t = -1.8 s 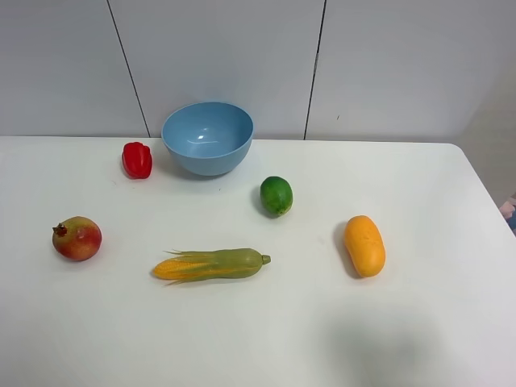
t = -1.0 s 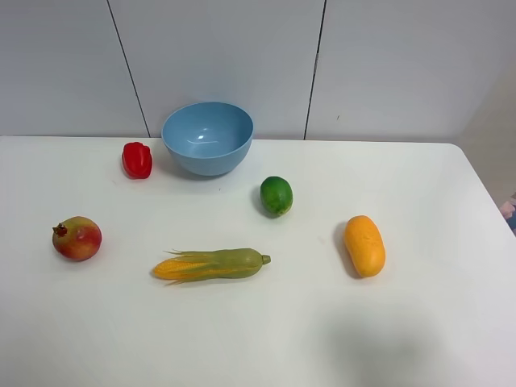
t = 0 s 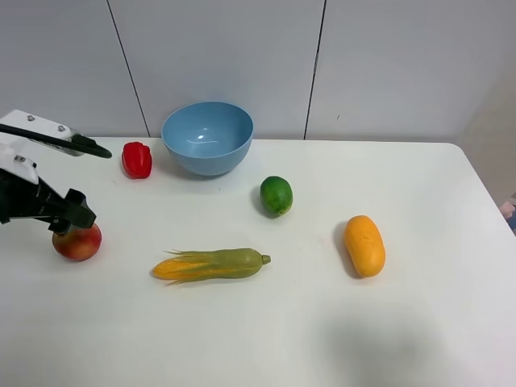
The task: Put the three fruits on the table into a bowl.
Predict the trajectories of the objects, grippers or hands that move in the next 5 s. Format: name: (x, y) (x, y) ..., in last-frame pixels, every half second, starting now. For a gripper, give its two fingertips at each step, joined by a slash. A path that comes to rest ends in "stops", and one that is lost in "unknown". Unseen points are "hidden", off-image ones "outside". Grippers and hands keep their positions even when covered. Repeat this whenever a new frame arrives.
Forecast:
red pomegranate: (77, 239) (77, 239) (77, 239) (78, 239) (81, 237) (157, 164) (216, 115) (223, 138) (216, 139) (212, 139) (211, 138)
left gripper: (60, 232)/(79, 198) (71, 237)/(91, 207) (76, 247)/(96, 219) (84, 258)/(100, 232) (82, 255)/(99, 230) (151, 185)/(172, 162) (203, 131)/(229, 112) (213, 126)/(246, 115) (248, 132)/(292, 133) (254, 183)/(295, 188) (255, 184)/(298, 186)

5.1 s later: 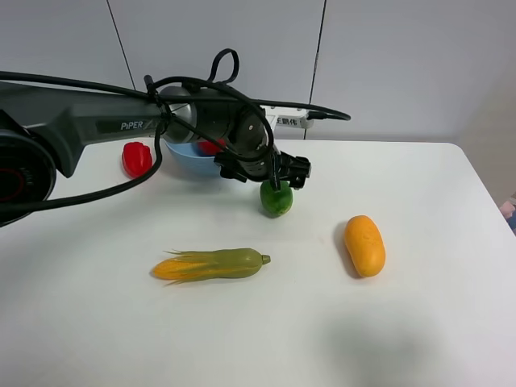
green lime: (276, 196) (276, 196) (276, 196) (276, 196) (256, 153) (230, 100) (206, 87) (204, 125) (213, 149) (215, 154) (215, 154)
left gripper: (256, 185)/(298, 185) (257, 192)/(298, 194) (258, 200)/(298, 201) (261, 204)/(296, 203) (240, 167)/(273, 161) (215, 122)/(245, 109) (193, 109)/(221, 93) (191, 118)/(222, 111) (183, 109)/(219, 116) (91, 77)/(131, 92) outside

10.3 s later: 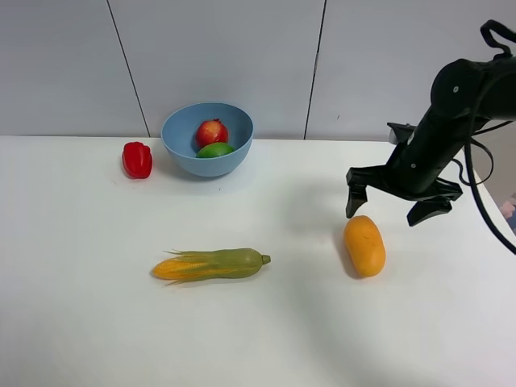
orange mango: (364, 246) (364, 246) (364, 246) (364, 247) (302, 157) (222, 83) (198, 121) (187, 146) stops
right gripper: (349, 217)/(410, 224) (347, 232)/(405, 240) (333, 244)/(388, 249) (340, 252)/(383, 253) (278, 165)/(321, 166) (203, 93)/(243, 94) (181, 113)/(224, 111) (167, 115)/(219, 109) (206, 101)/(264, 84) outside outside

